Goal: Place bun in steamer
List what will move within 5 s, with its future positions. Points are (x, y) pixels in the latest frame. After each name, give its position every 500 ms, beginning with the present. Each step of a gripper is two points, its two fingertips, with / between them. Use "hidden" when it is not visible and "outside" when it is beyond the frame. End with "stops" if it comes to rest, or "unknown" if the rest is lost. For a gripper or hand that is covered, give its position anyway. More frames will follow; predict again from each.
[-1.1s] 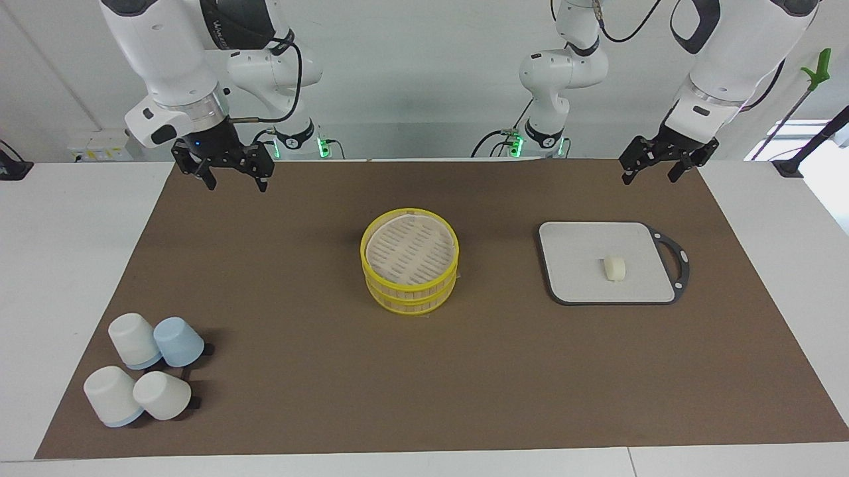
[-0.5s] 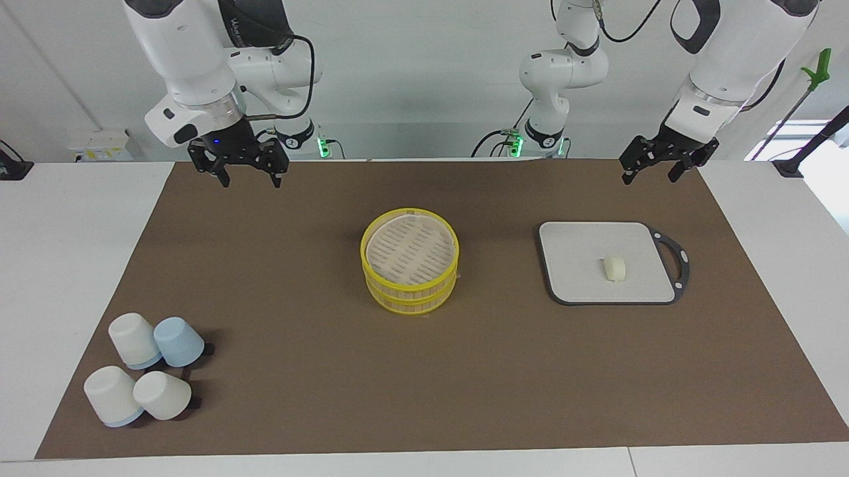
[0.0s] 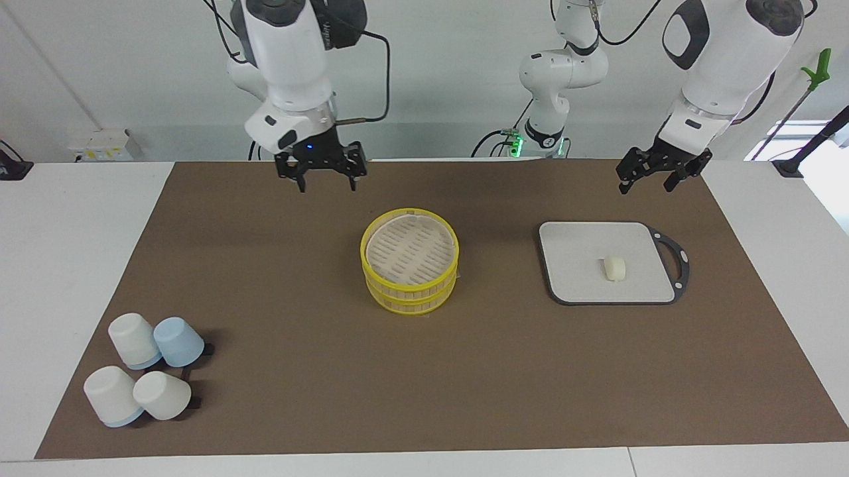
yellow-rimmed steamer lid: (410, 252) (410, 252) (410, 252) (410, 252) (405, 245) (388, 238) (289, 246) (240, 248) (234, 250) (252, 248) (326, 244)
small white bun: (614, 268) (614, 268) (614, 268) (616, 269) (611, 264) (591, 253) (471, 224) (431, 234) (420, 257) stops
robot's left gripper: (621, 213)/(659, 210) (605, 250)/(639, 249) (601, 264)/(633, 263) (610, 270)/(619, 270) (612, 266)/(621, 266) (555, 240)/(564, 239) (452, 221)/(461, 220) (419, 249)/(427, 247) (410, 260)/(428, 255) (437, 252)/(472, 239) (542, 224)/(581, 213)
robot's right gripper: (371, 204)/(415, 204) (448, 233)/(487, 232) (439, 240)/(475, 237) (446, 240)/(461, 239) (449, 240)/(454, 239) (405, 235)/(408, 235) (333, 230)/(337, 229) (284, 238)/(288, 237) (287, 235)/(291, 234) (291, 237)/(295, 236) (388, 225)/(391, 224)

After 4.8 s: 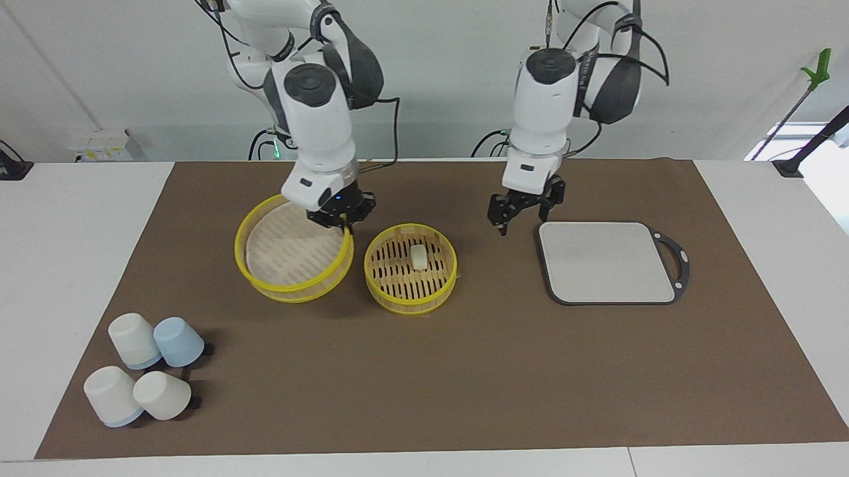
yellow-rimmed steamer lid: (295, 246) (390, 240) (403, 250) (407, 252) stops
robot's left gripper: (503, 234)/(540, 221) (590, 204)/(632, 196) (609, 191)/(652, 186) (617, 183)/(658, 180) stops
robot's right gripper: (345, 234)/(349, 233) (438, 230)/(441, 229) (448, 248)/(452, 247) (449, 248)/(453, 247) (454, 247)/(457, 247) (445, 247)/(467, 244) (392, 246)/(433, 245) (270, 210)/(317, 214) (235, 191)/(282, 196) (225, 186)/(272, 191) (218, 187)/(265, 192)

